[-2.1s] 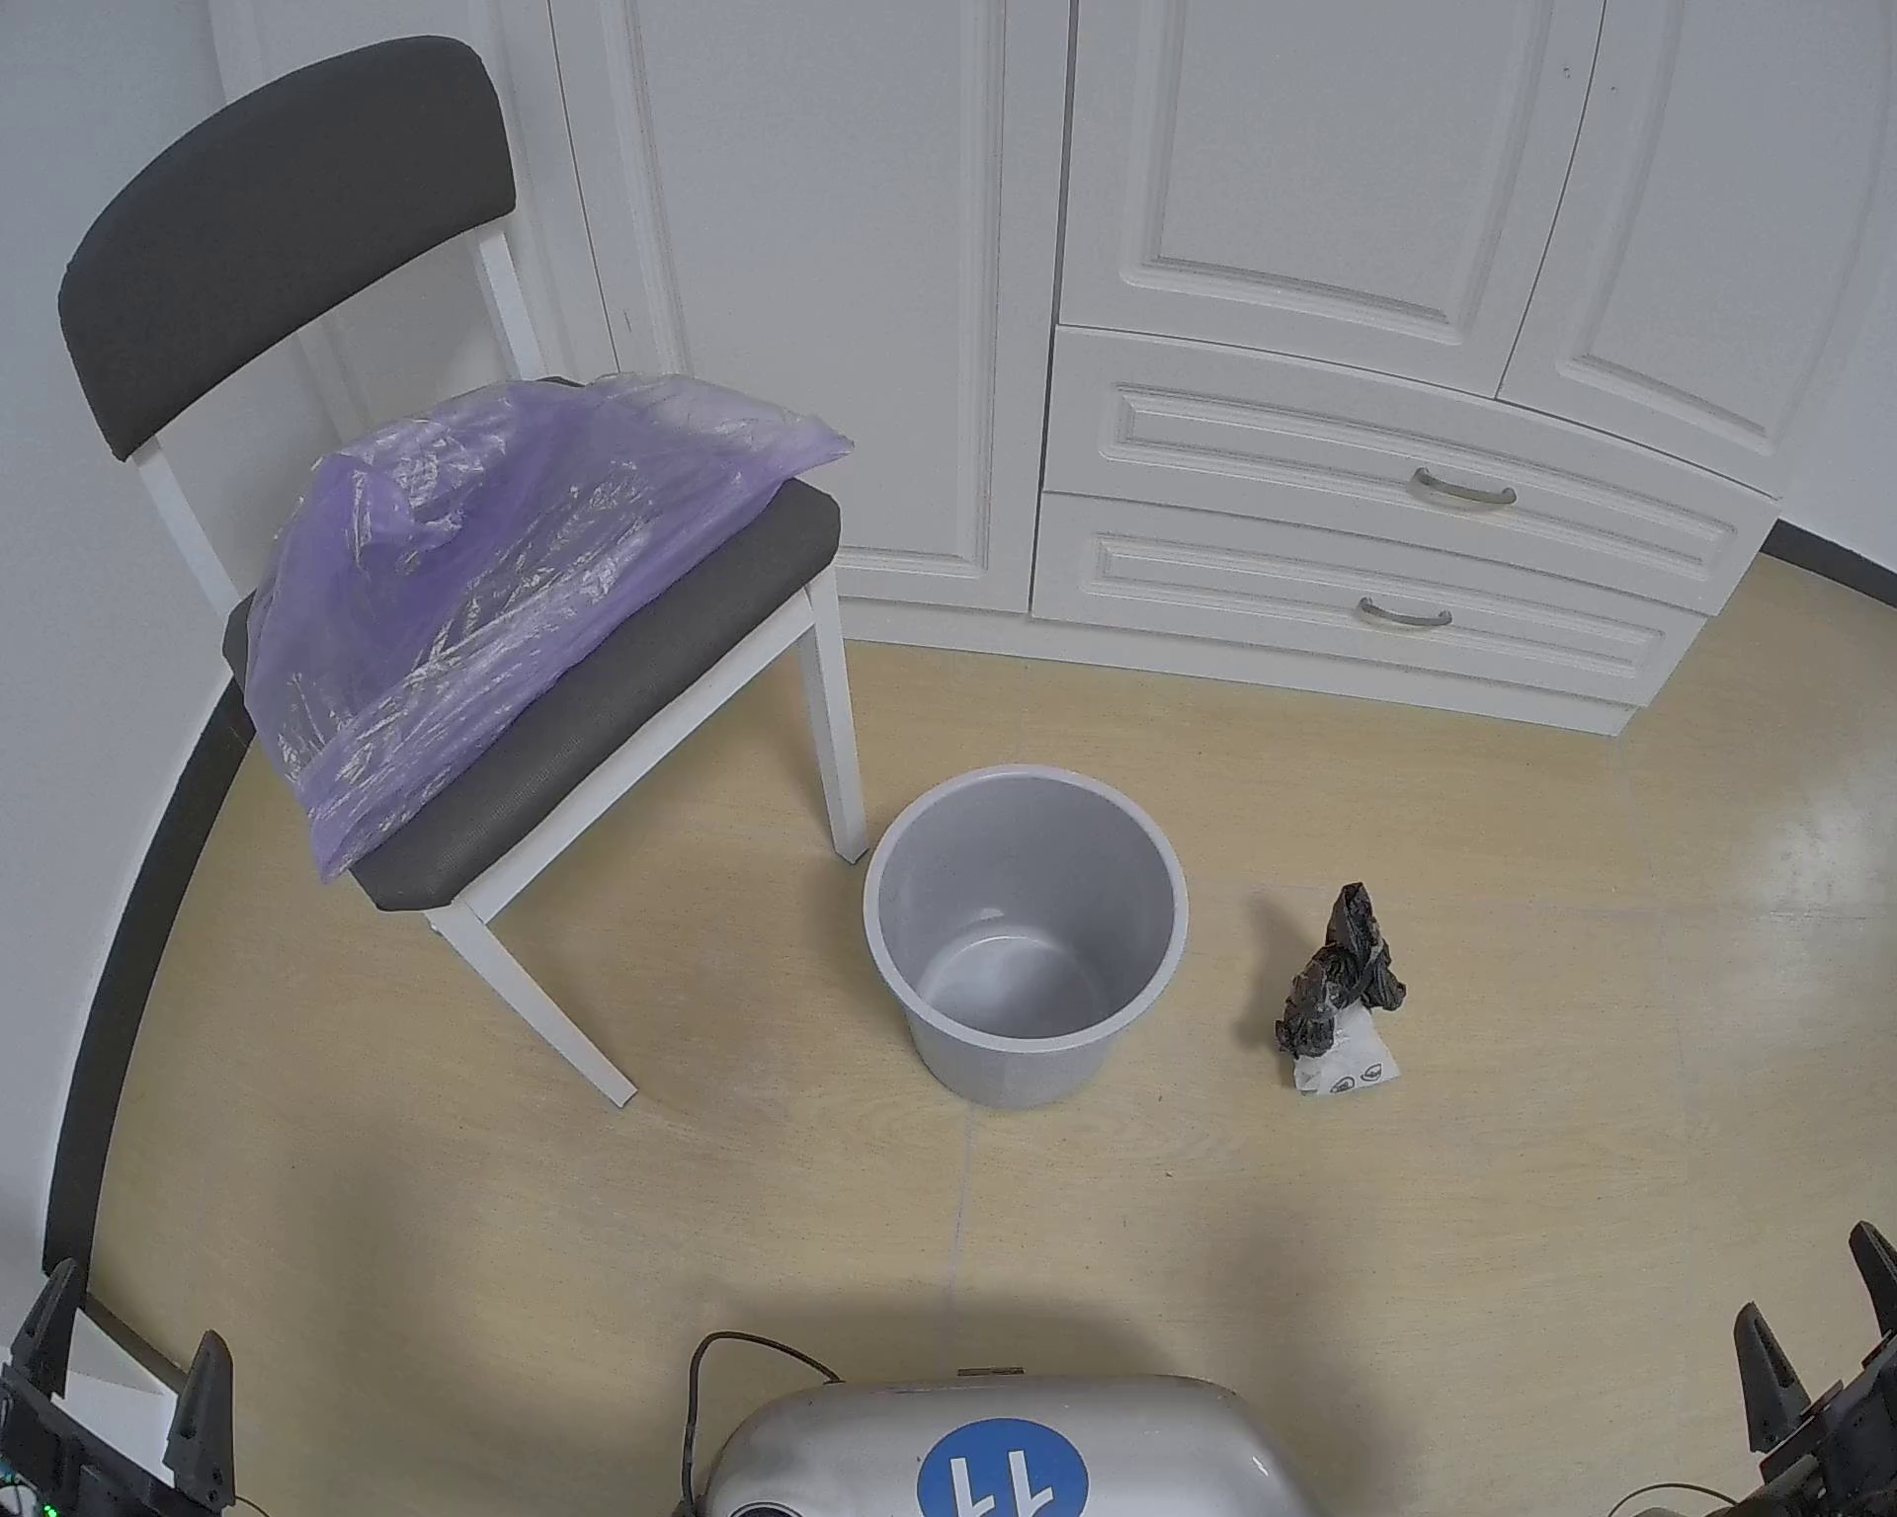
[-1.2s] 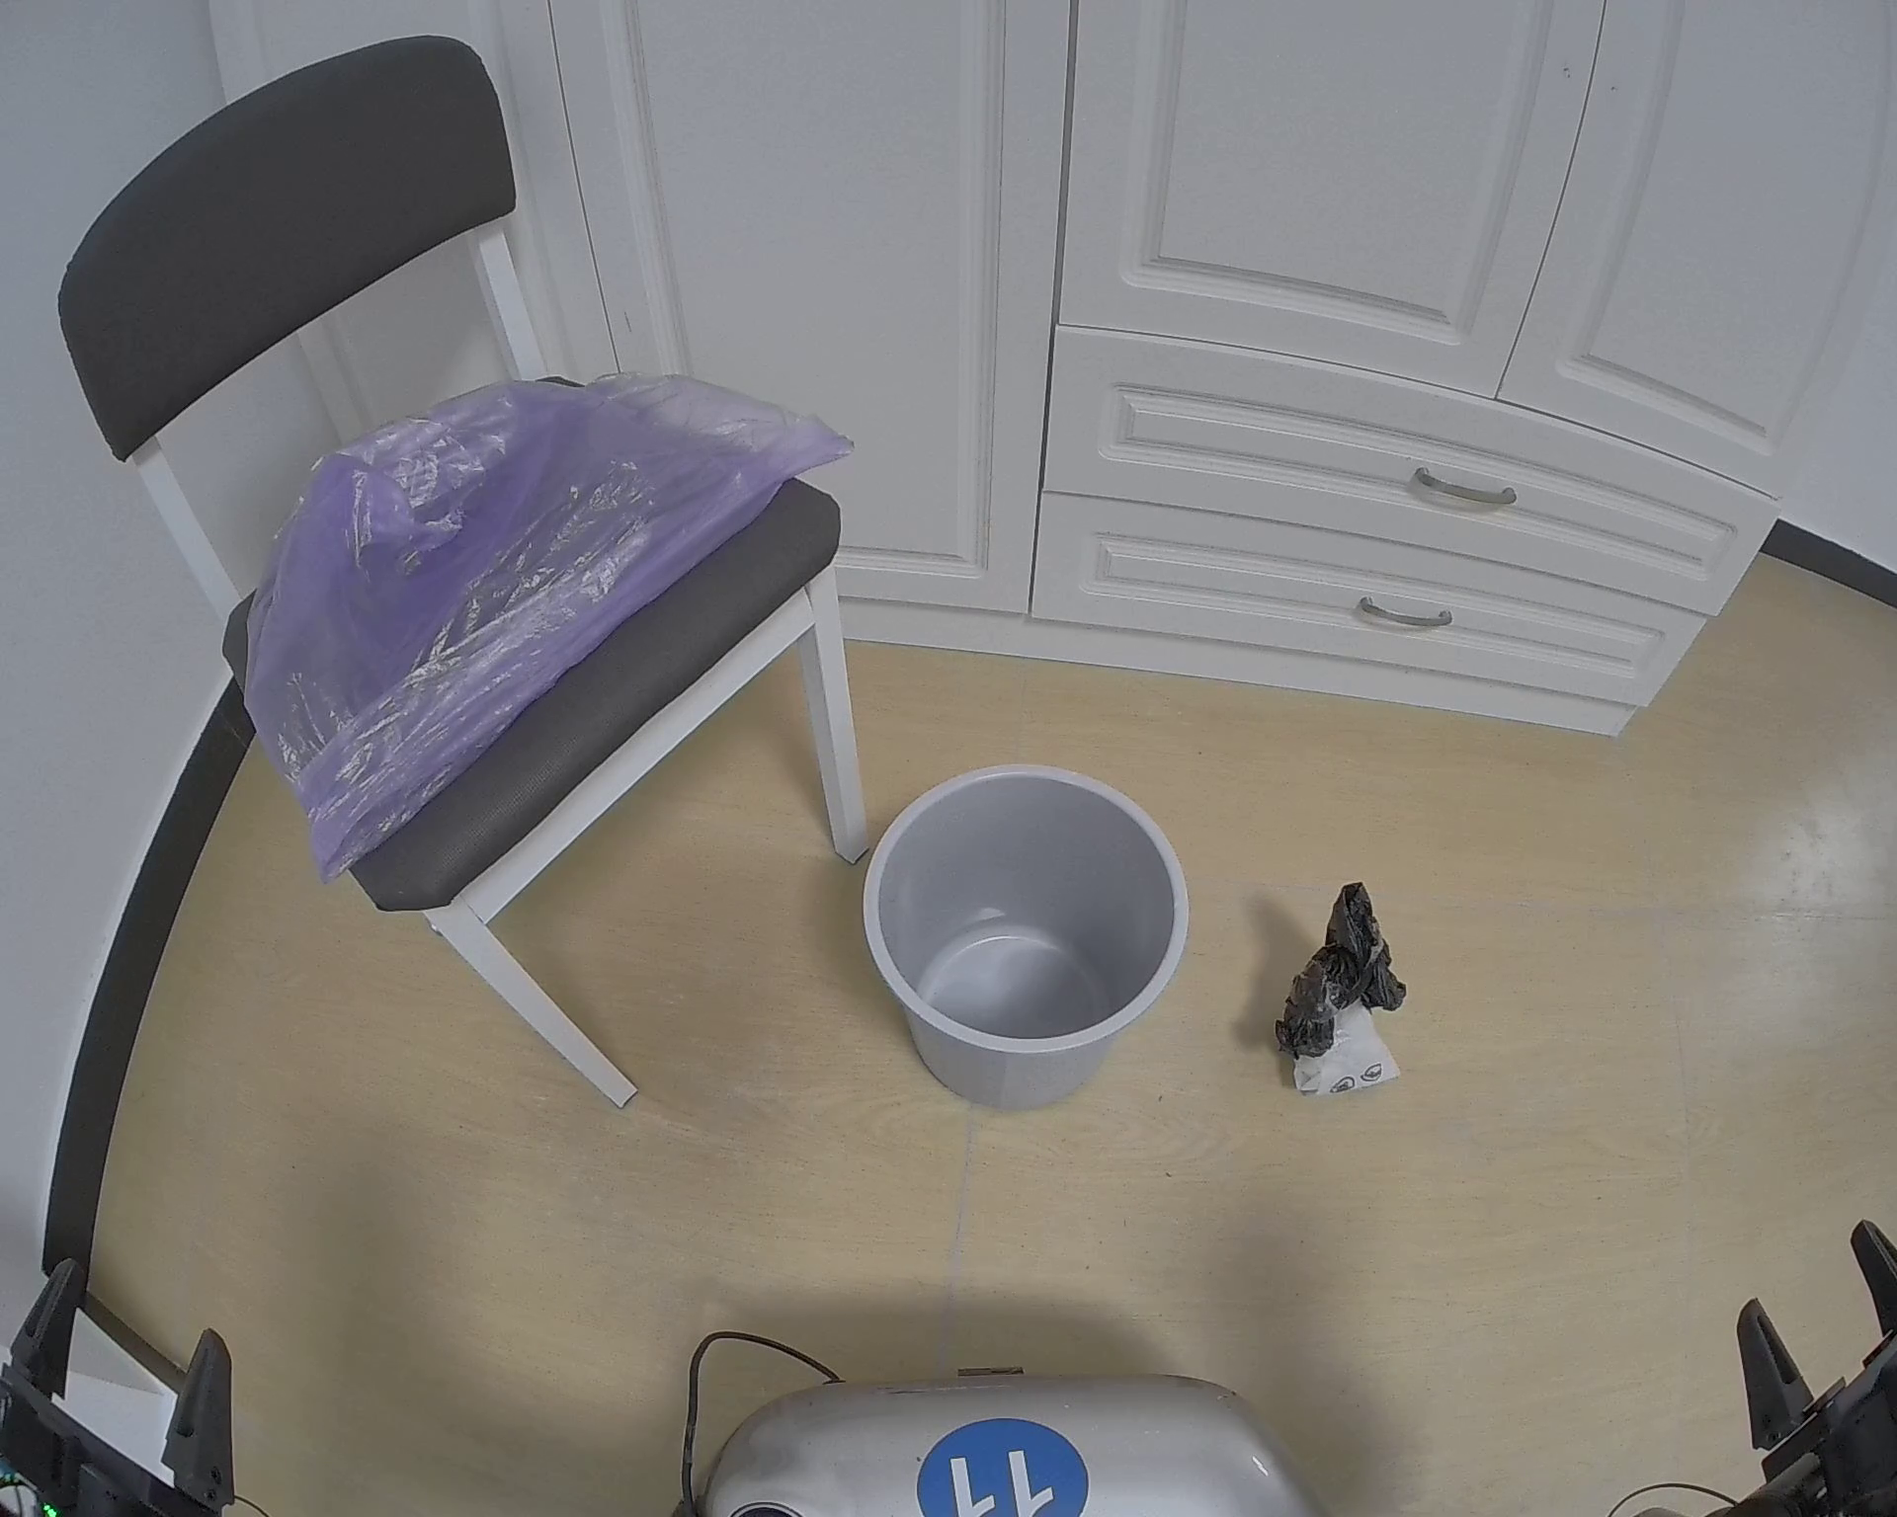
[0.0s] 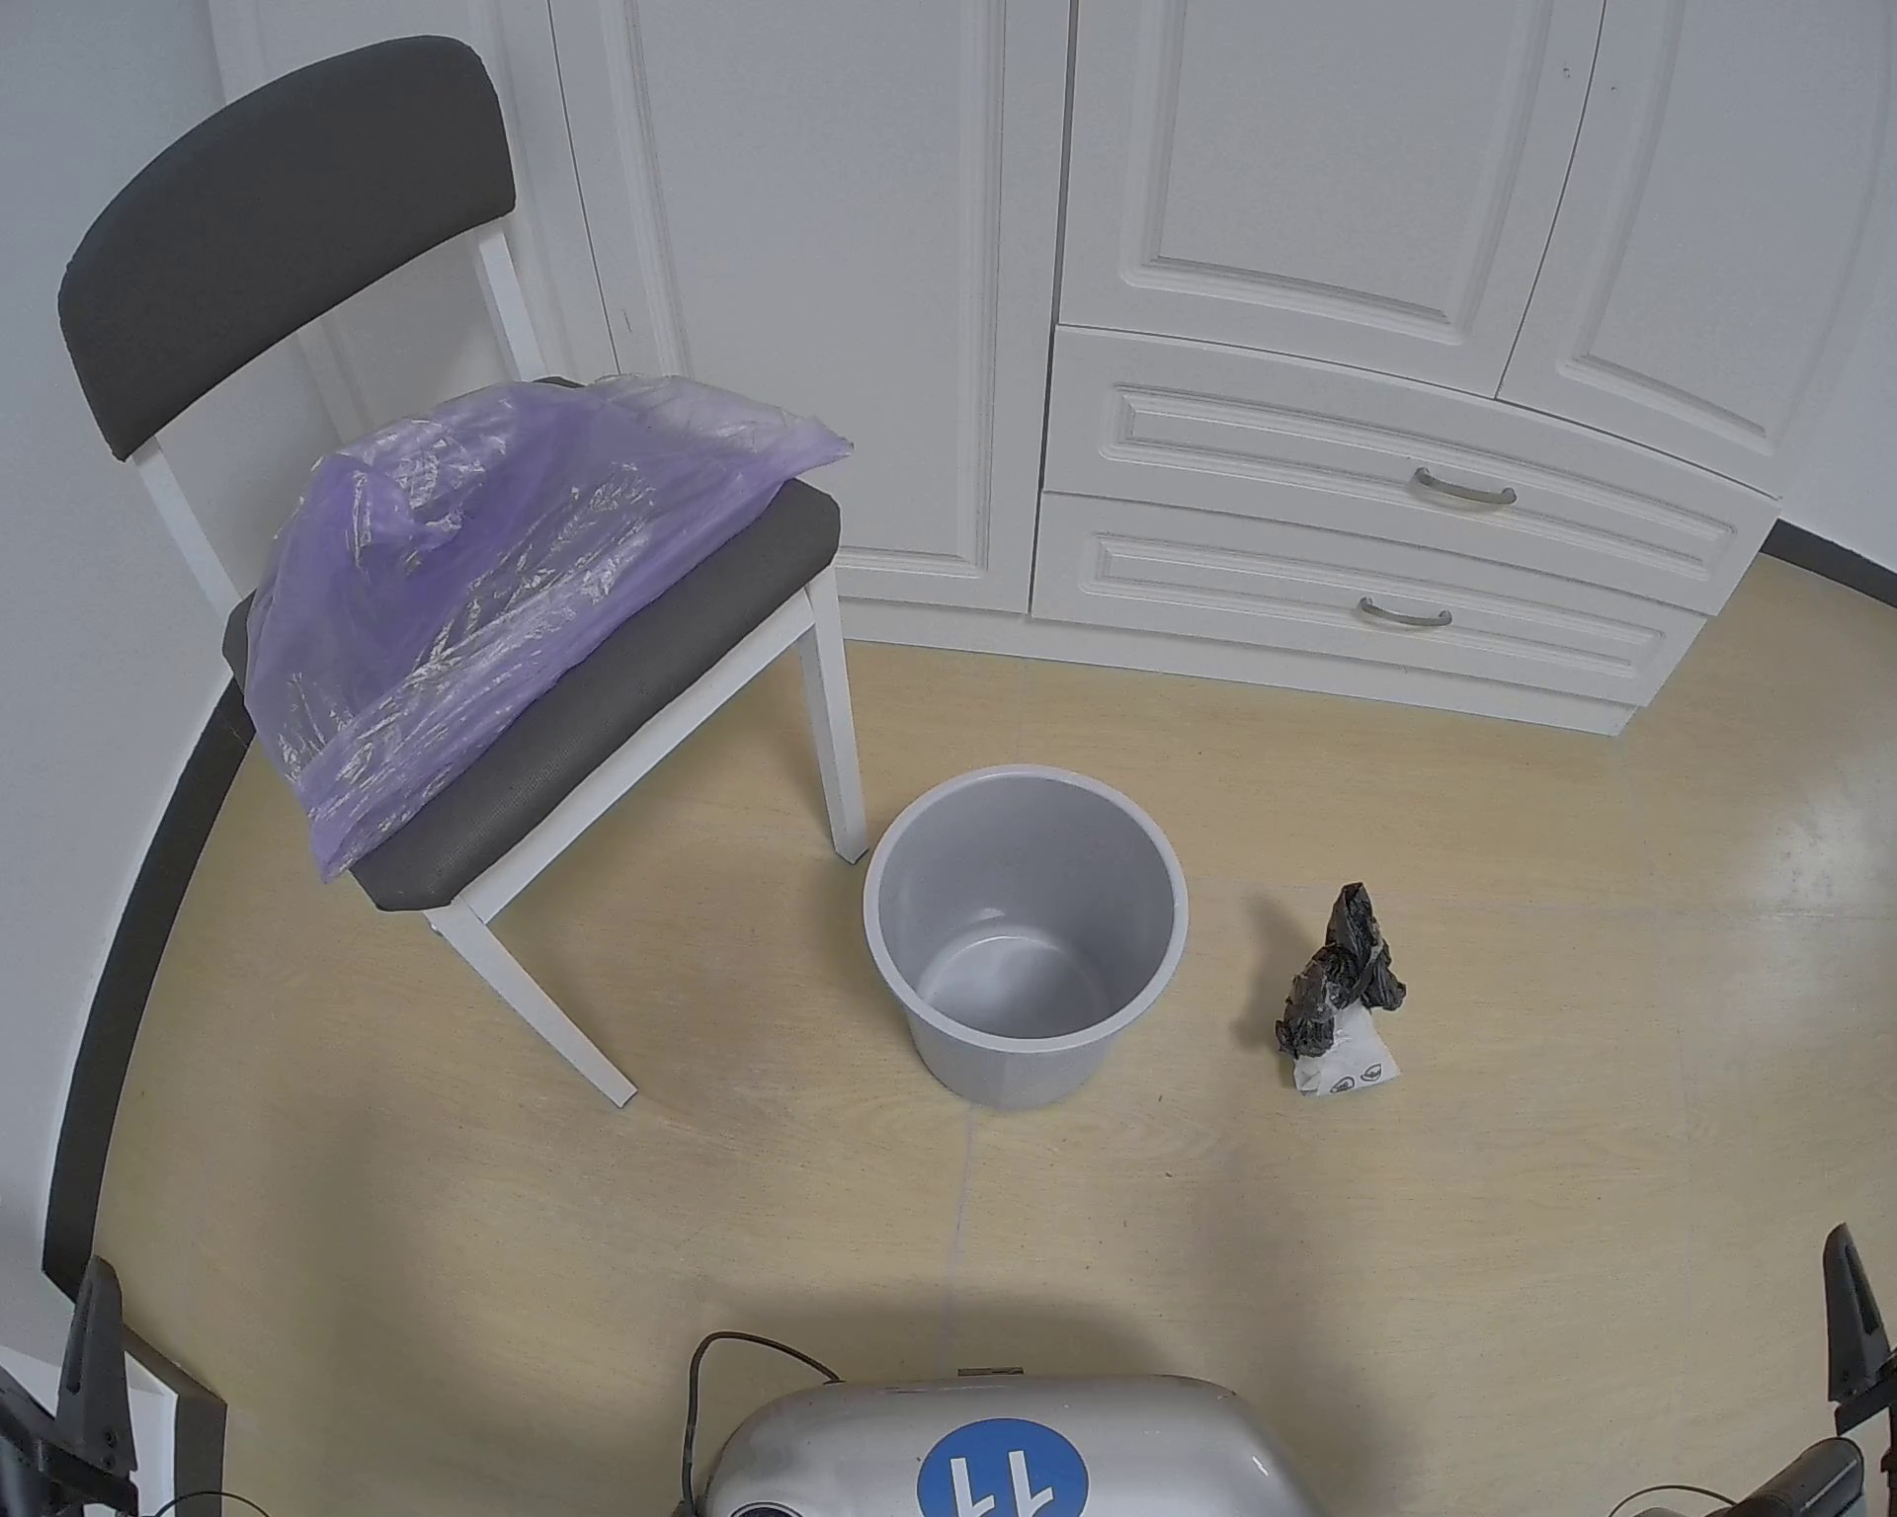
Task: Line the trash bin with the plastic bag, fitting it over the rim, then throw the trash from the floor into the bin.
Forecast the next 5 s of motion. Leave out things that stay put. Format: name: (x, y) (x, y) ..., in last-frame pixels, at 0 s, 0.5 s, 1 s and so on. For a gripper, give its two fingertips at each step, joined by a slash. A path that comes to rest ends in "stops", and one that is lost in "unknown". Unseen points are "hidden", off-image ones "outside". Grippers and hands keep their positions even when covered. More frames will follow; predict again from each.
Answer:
purple plastic bag: (498, 572) (498, 572) (498, 572) (498, 572) (498, 572) (498, 566) (501, 542) (507, 536) (503, 531) (522, 527) (556, 527)
robot's left gripper: outside/(99, 1259) outside/(78, 1152) (61, 917)/(199, 947) (168, 857)/(319, 911) (215, 800)/(361, 860) (213, 758)/(351, 807) (213, 680)/(350, 717) (225, 678)/(360, 720) (284, 693)/(292, 695) (293, 597)/(301, 600) (363, 483)/(373, 483)
robot's right gripper: (1837, 1232)/outside (1884, 1065)/outside (1820, 782)/outside (1658, 860)/(1767, 841) (1618, 888)/(1732, 867) (1615, 886)/(1730, 869) (1615, 877)/(1730, 861) (1621, 869)/(1735, 855) (1620, 875)/(1735, 855) (1611, 883)/(1728, 850) (1589, 889)/(1705, 841)

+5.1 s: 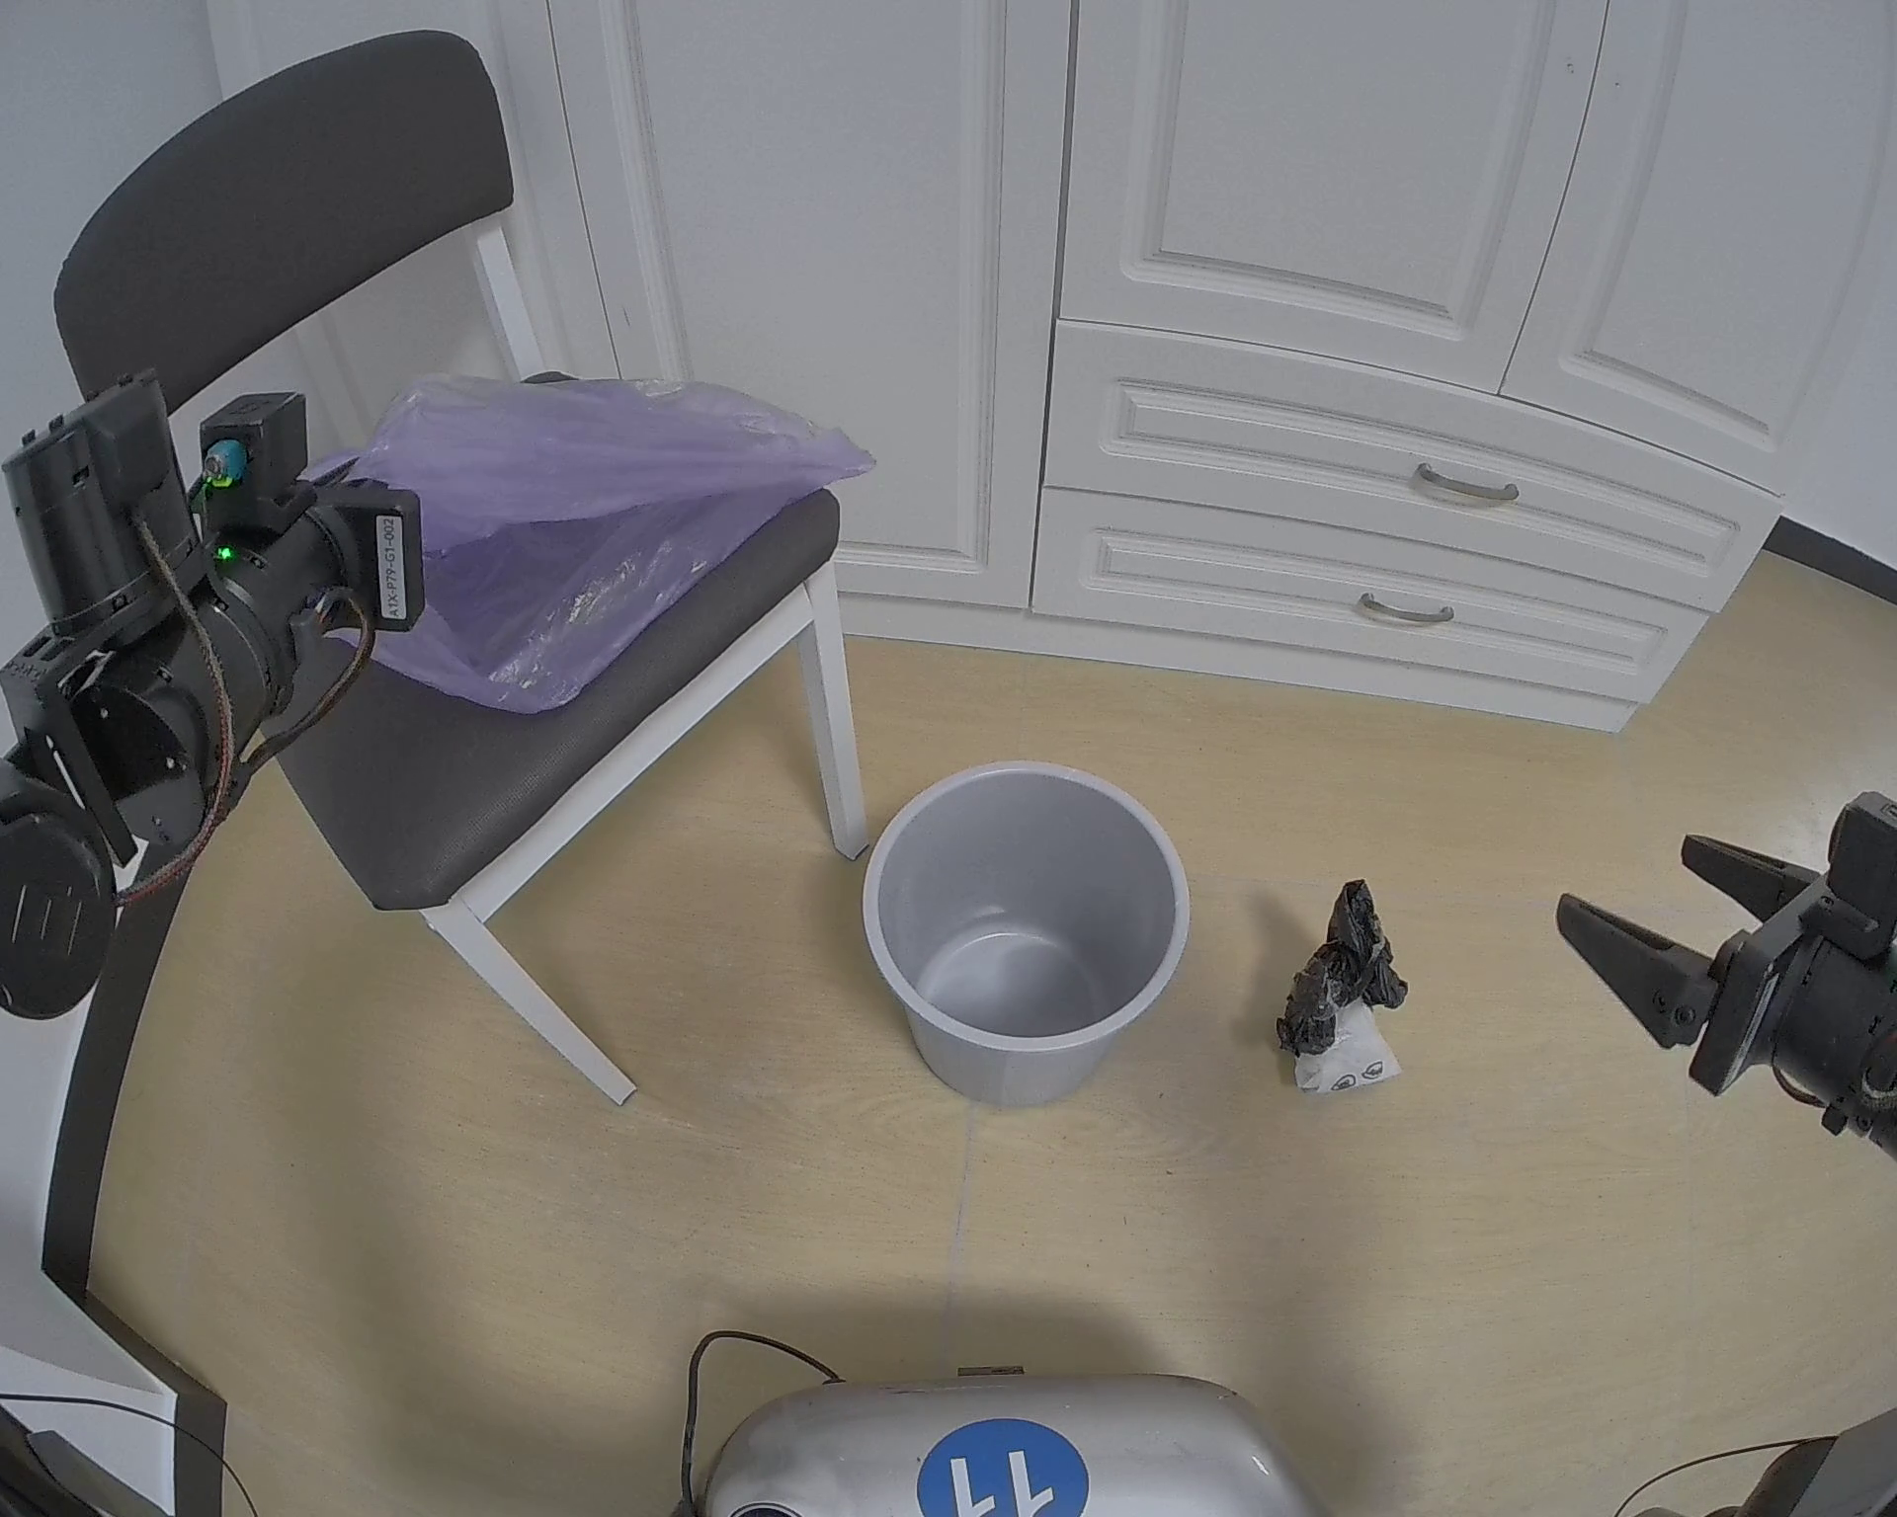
purple plastic bag: (563, 527) (599, 492) (726, 439) (836, 483) (810, 485) (784, 488) (775, 488) (777, 486) (758, 475) (741, 458) (742, 466)
robot's left gripper: (369, 468)/(378, 468) (462, 291)/(474, 289) (604, 124)/(617, 119) (613, 94)/(627, 89) (649, 49)/(664, 43) (669, 8)/(684, 1) outside outside outside outside outside
robot's right gripper: (1570, 908)/(1687, 850) (1345, 872)/(1478, 818) (1106, 870)/(1271, 860) (1119, 792)/(1280, 802) (1151, 799)/(1310, 819) (1102, 833)/(1256, 865) (1148, 805)/(1299, 844) (1214, 770)/(1360, 820) (1171, 810)/(1297, 877) (1186, 719)/(1263, 801) (1151, 871)/(1223, 932)

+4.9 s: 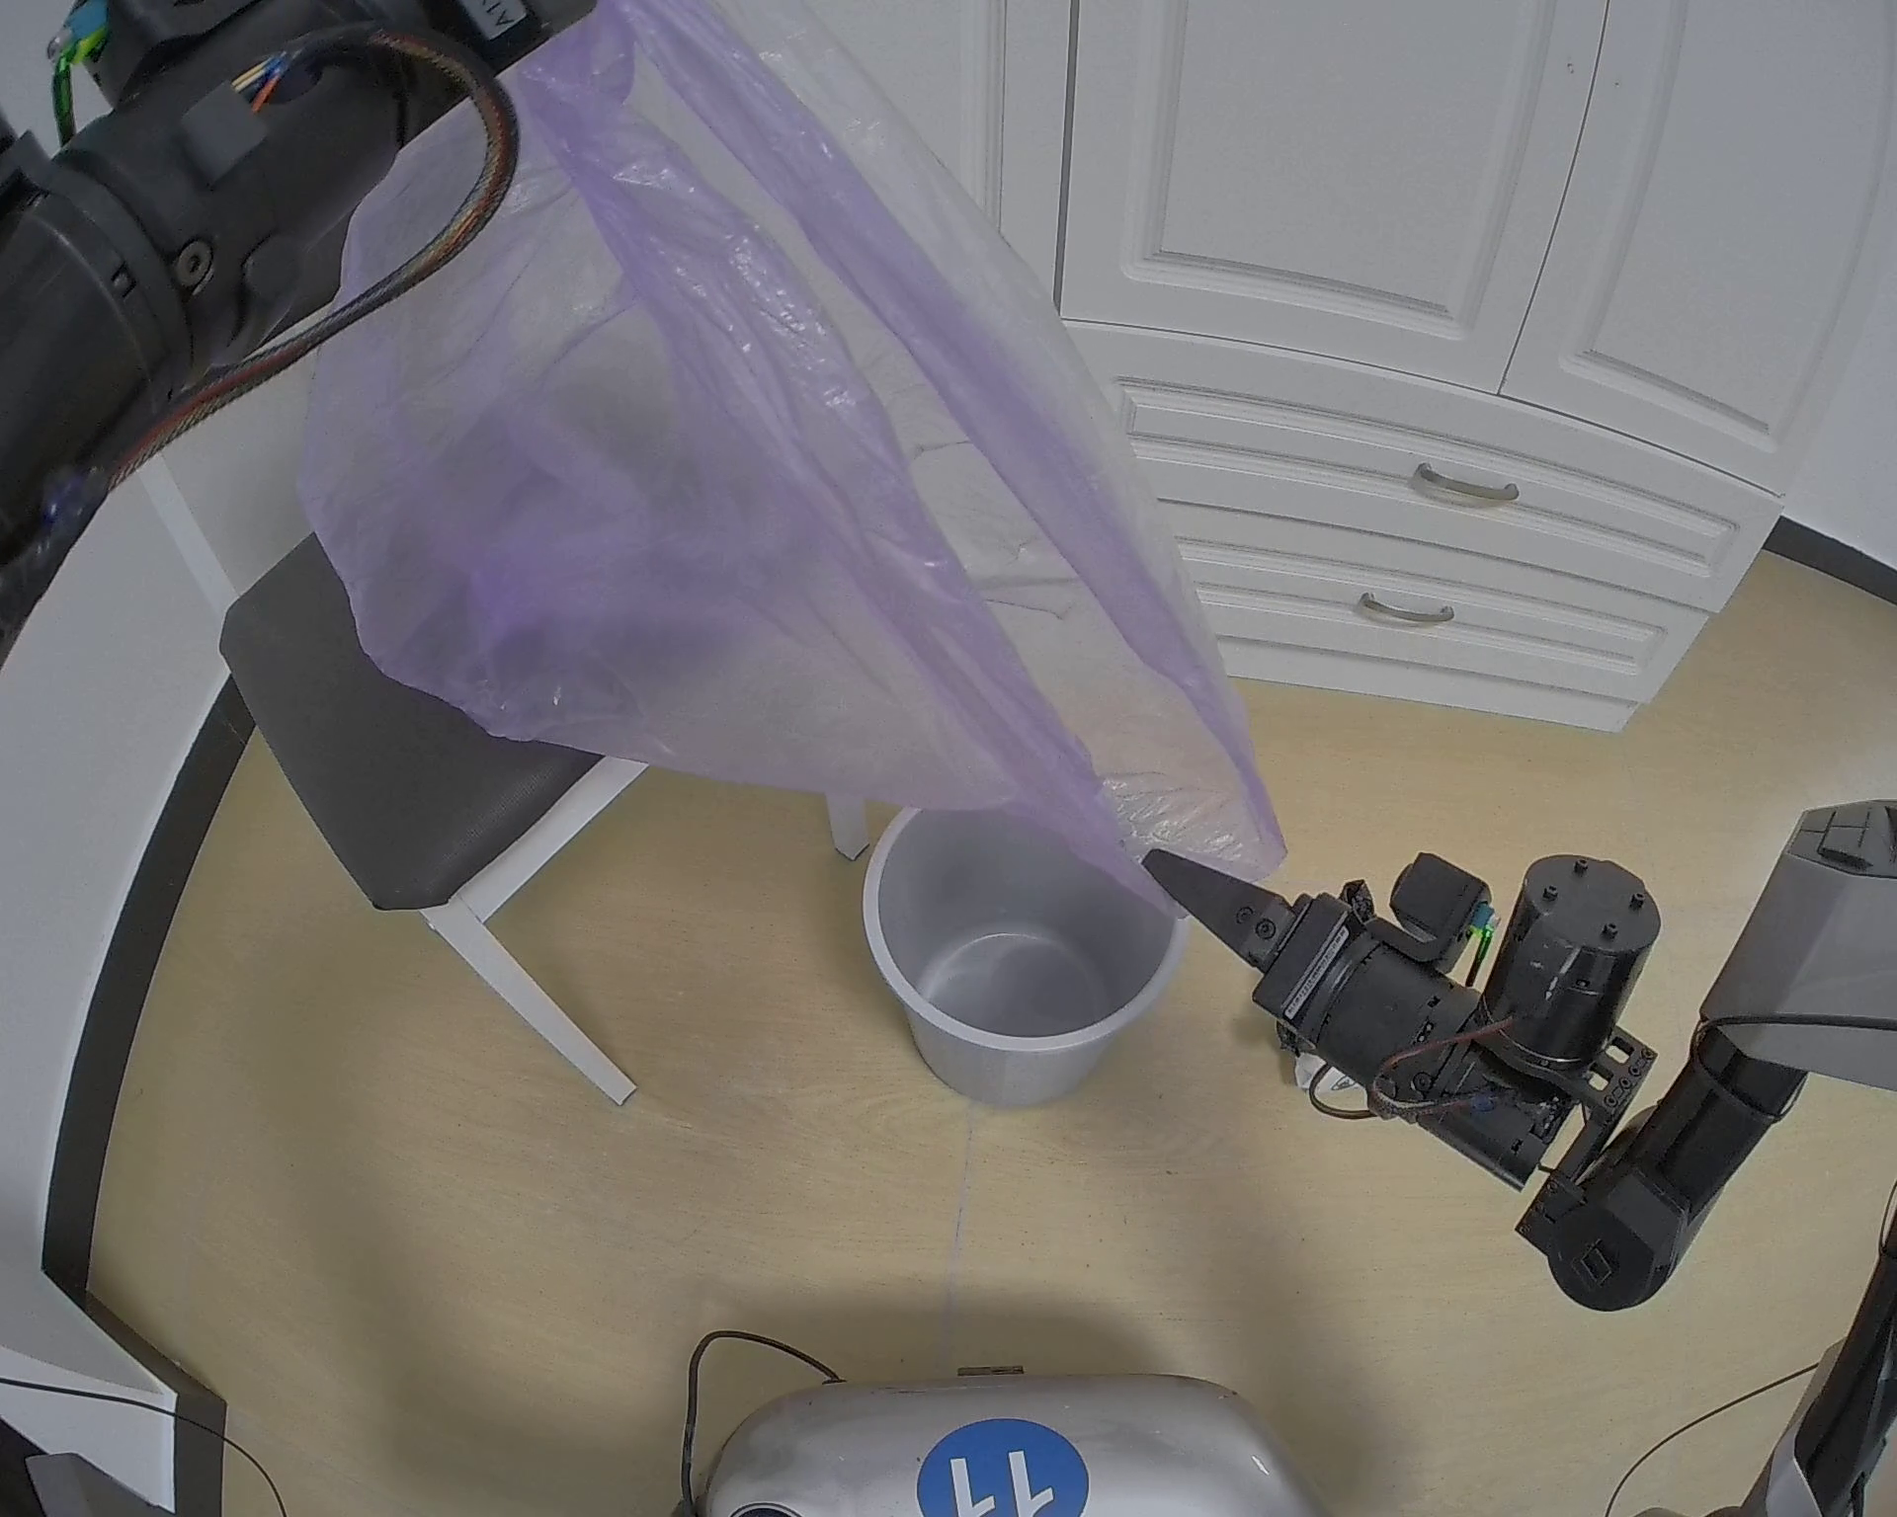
purple plastic bag: (741, 465) (748, 470) (745, 485) (777, 519) (857, 562) (946, 630) (992, 729) (1039, 864) (1073, 933) stops
robot's left gripper: outside outside outside (582, 16)/(596, 7) (612, 110)/(627, 102) (581, 388)/(594, 383) (569, 569)/(580, 566) (572, 699)/(583, 697) (596, 813)/(607, 813) (609, 791)/(619, 790) (578, 814)/(588, 814)
robot's right gripper: (1155, 866)/(1227, 927) (1150, 849)/(1221, 912) (1171, 829)/(1228, 883) (1209, 841)/(1213, 844) (1257, 767)/(1262, 770) (1316, 706)/(1320, 708) (1400, 657)/(1404, 659) (1456, 860)/(1461, 859) (1596, 872)/(1602, 869) (1574, 831)/(1580, 829) (1577, 865)/(1583, 862)

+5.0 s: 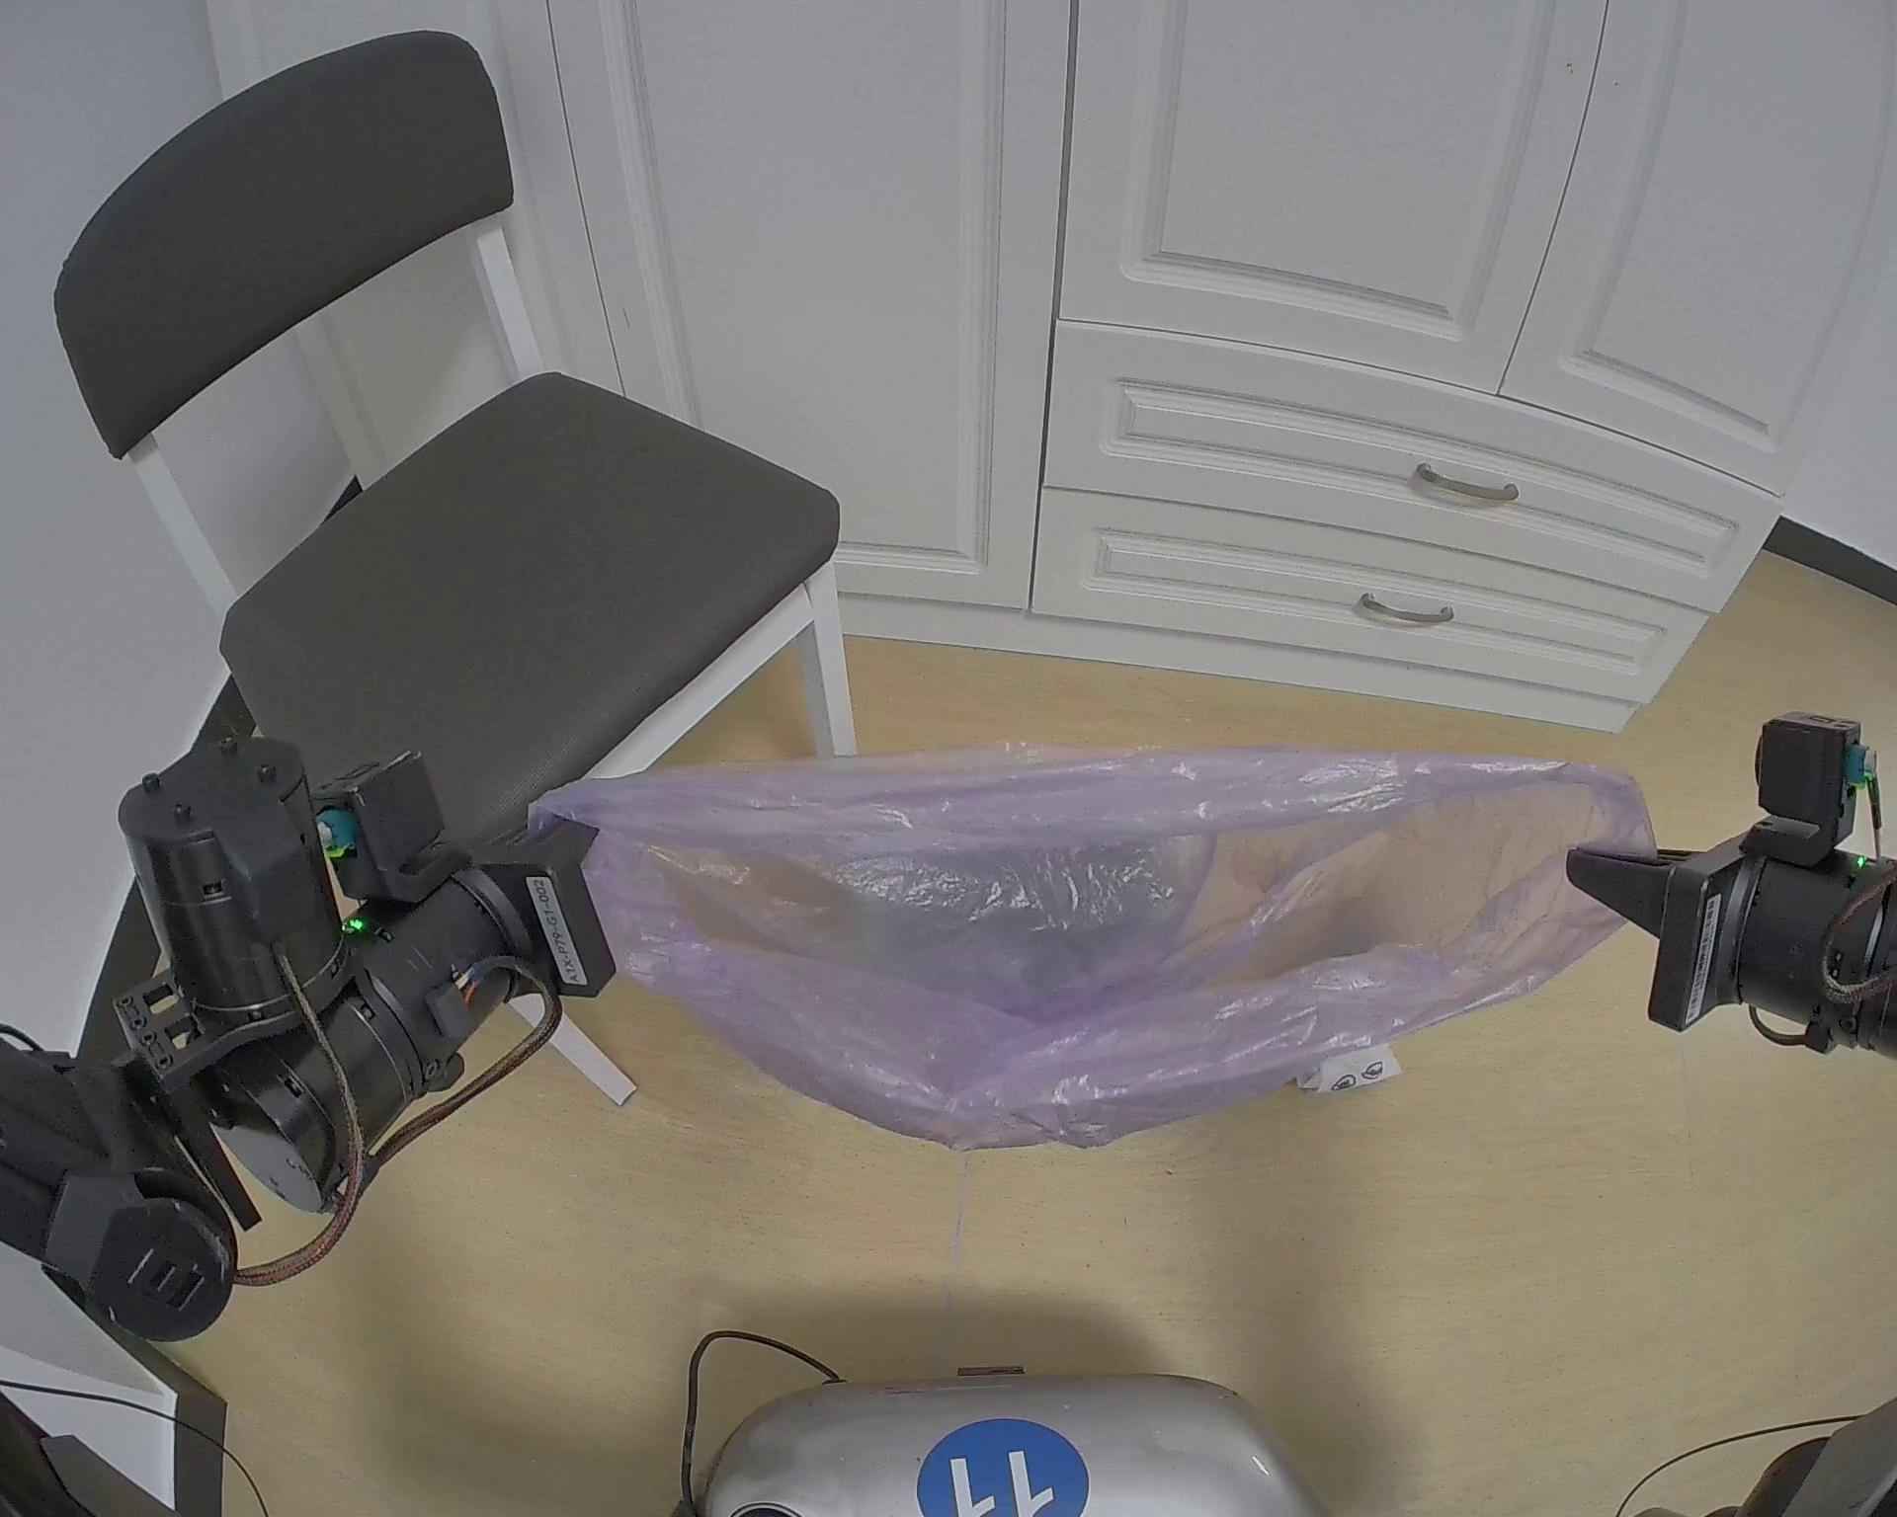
purple plastic bag: (1076, 919) (1064, 907) (1055, 929) (1052, 954) (1074, 966) (1118, 978) (1155, 1030) (1112, 953) (1036, 854) (1021, 834) (1043, 847)
robot's left gripper: (578, 814)/(588, 814) (556, 787)/(565, 785) (534, 780)/(543, 779) (512, 793)/(520, 791) (543, 794)/(551, 794) (617, 821)/(626, 821) (811, 882)/(821, 883) (895, 656)/(905, 655) (898, 551)/(907, 548) (933, 600)/(941, 597) (1015, 656)/(1022, 653)
robot's right gripper: (1577, 865)/(1583, 862) (1585, 847)/(1592, 845) (1604, 854)/(1610, 852) (1625, 869)/(1632, 866) (1671, 882)/(1676, 877) (1653, 920)/(1659, 915) (1512, 924)/(1518, 918) (1339, 787)/(1346, 785) (1146, 786)/(1152, 786) (1127, 818)/(1133, 820) (1257, 797)/(1261, 799)

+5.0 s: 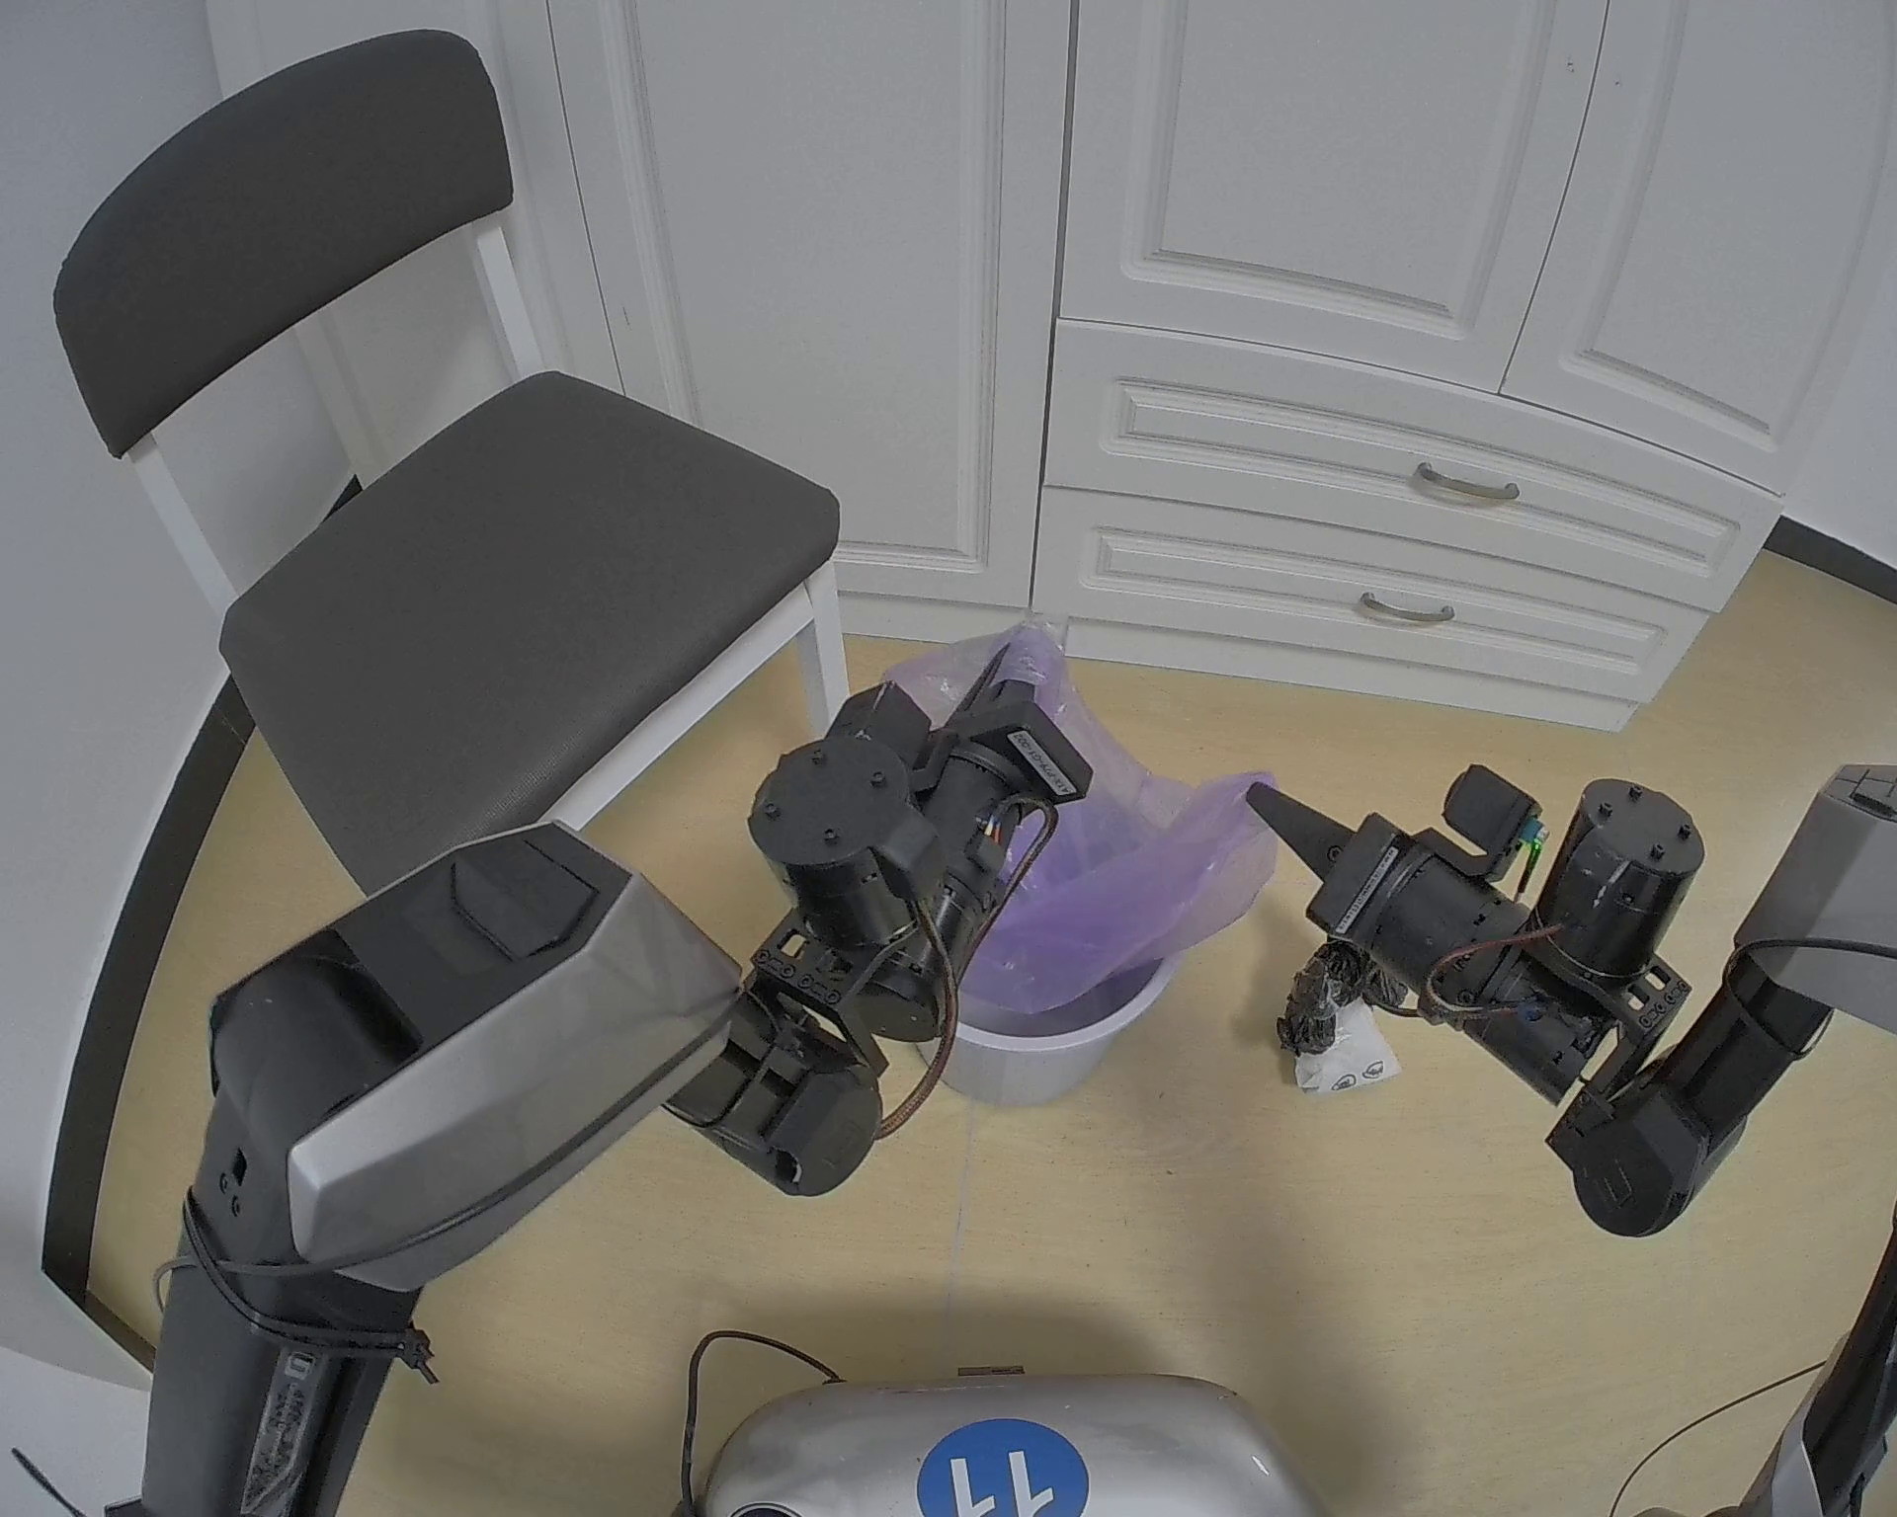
purple plastic bag: (1043, 847) (1073, 868) (1070, 883) (1055, 895) (1032, 887) (1017, 884) (1018, 888) (1023, 895) (1028, 883) stops
robot's left gripper: (1015, 656)/(1022, 653) (1079, 704)/(1087, 702) (1137, 769)/(1143, 768) (1106, 784)/(1112, 782) (964, 733)/(970, 730) (896, 710)/(902, 707) (888, 722)/(894, 719) (905, 764)/(911, 762) (930, 770)/(936, 769) (880, 723)/(886, 720) (854, 747)/(861, 744)
robot's right gripper: (1257, 797)/(1261, 799) (1331, 801)/(1334, 803) (1336, 822)/(1339, 824) (1232, 878)/(1236, 879) (1157, 780)/(1161, 781) (1014, 756)/(1019, 757) (942, 817)/(945, 817) (967, 878)/(970, 877) (999, 876)/(1002, 875) (1189, 766)/(1193, 766) (1281, 839)/(1287, 839)

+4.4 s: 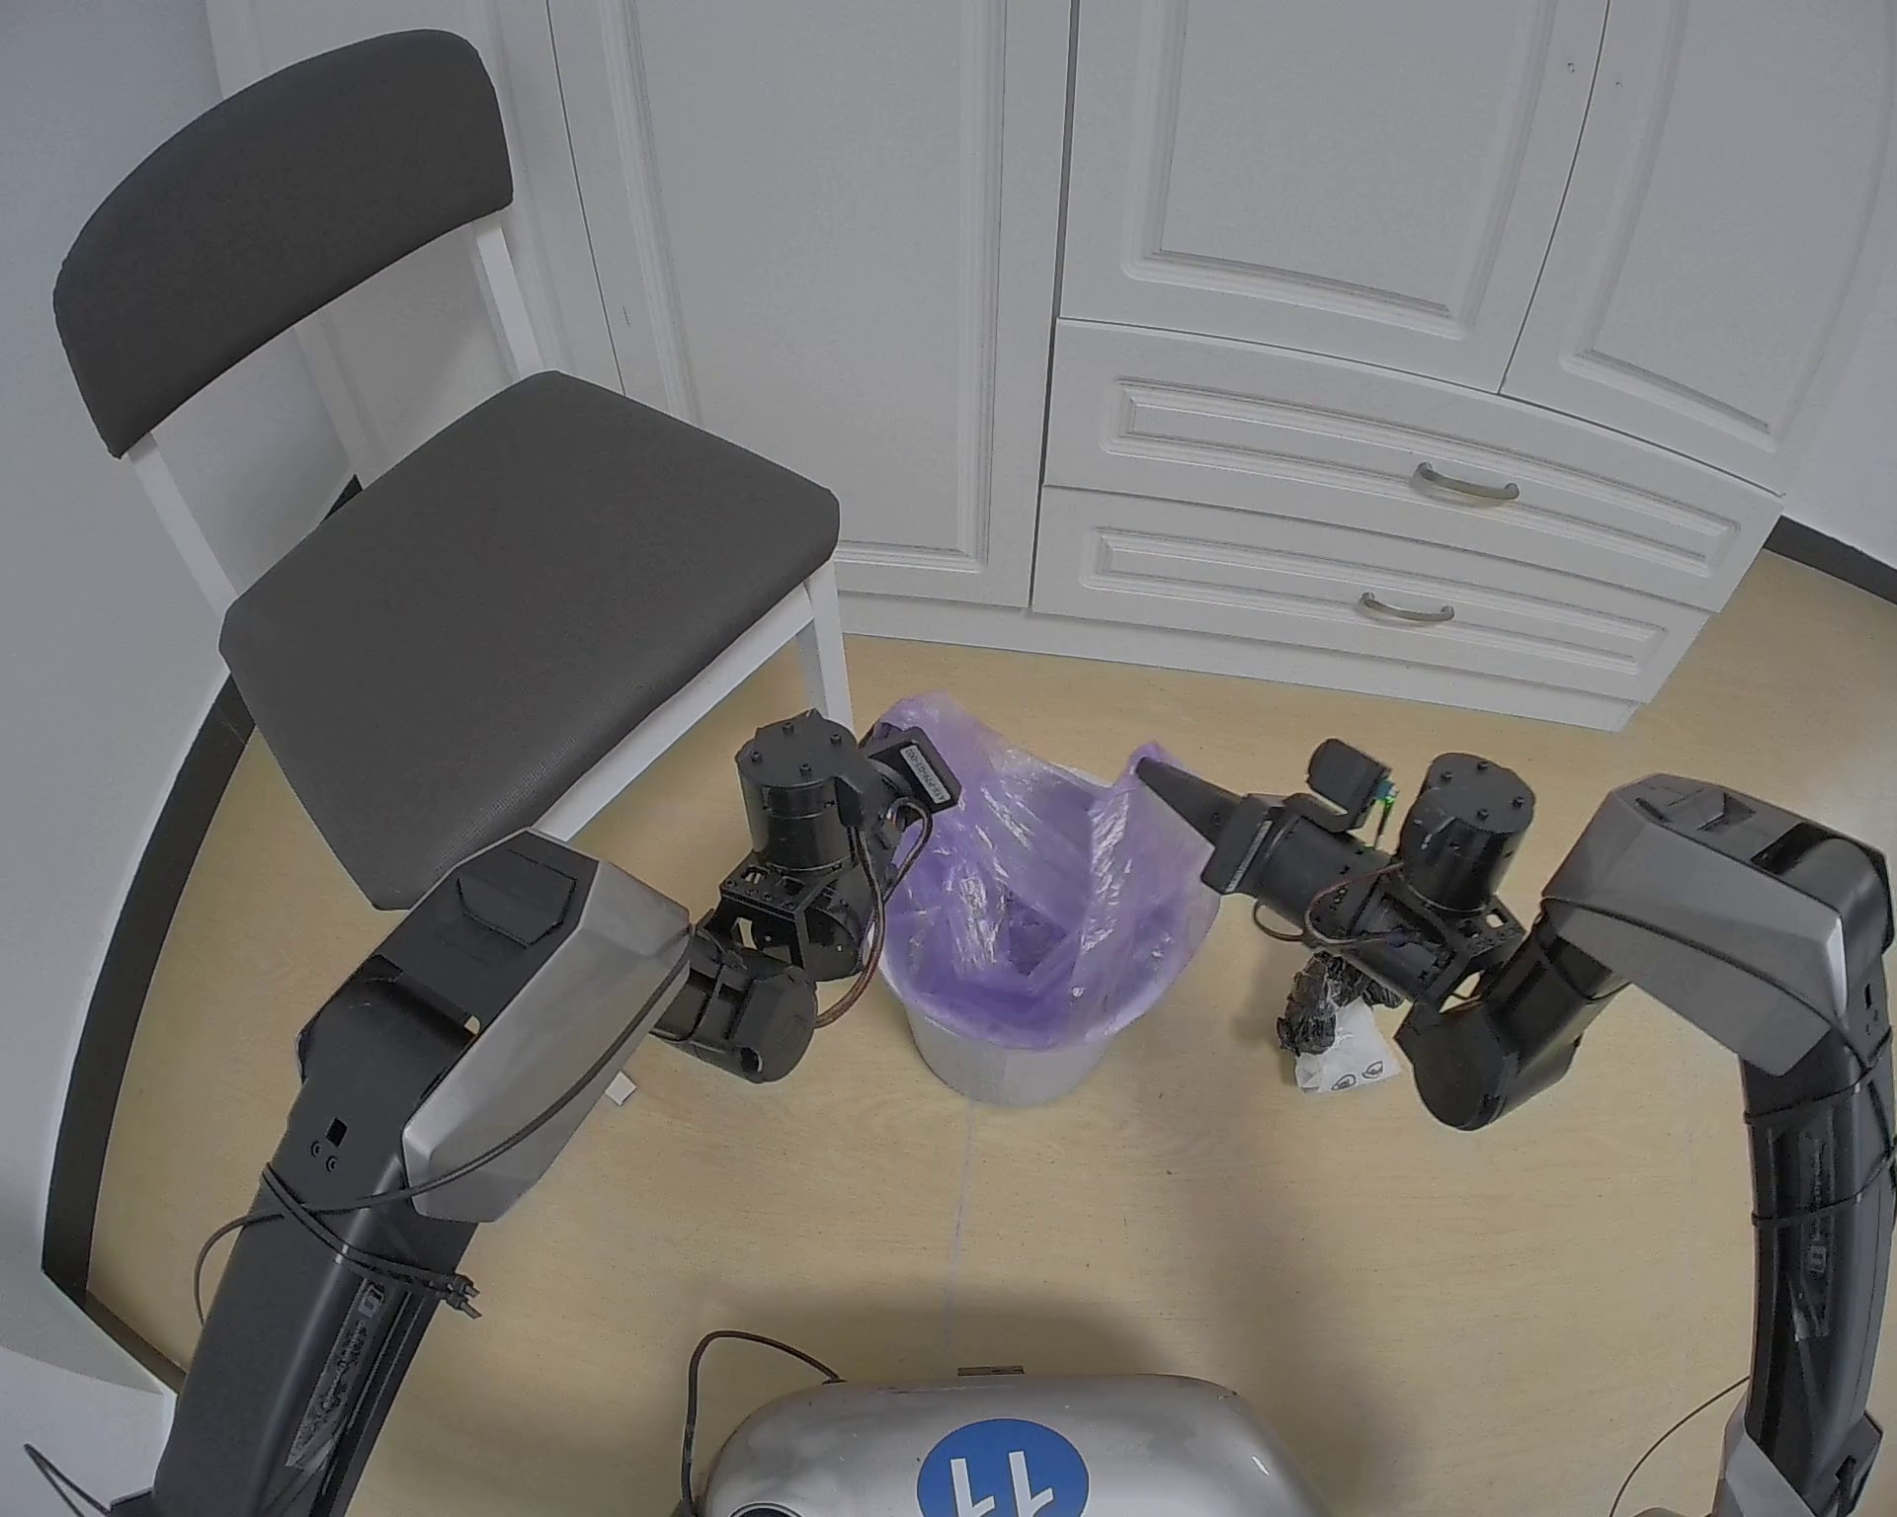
robot's left gripper: (890, 721)/(896, 718) (859, 742)/(866, 739) (843, 757)/(849, 753) (829, 749)/(836, 746) (834, 742)/(841, 739) (849, 756)/(856, 753) stops
robot's right gripper: (1148, 772)/(1151, 773) (1285, 820)/(1290, 820) (1184, 777)/(1191, 776) (967, 711)/(973, 713) (876, 773)/(882, 776) (1005, 689)/(1012, 689) (1089, 755)/(1229, 719) (1058, 782)/(1203, 744) (1053, 786)/(1190, 742) (1115, 790)/(1247, 748) (1124, 862)/(1239, 838)

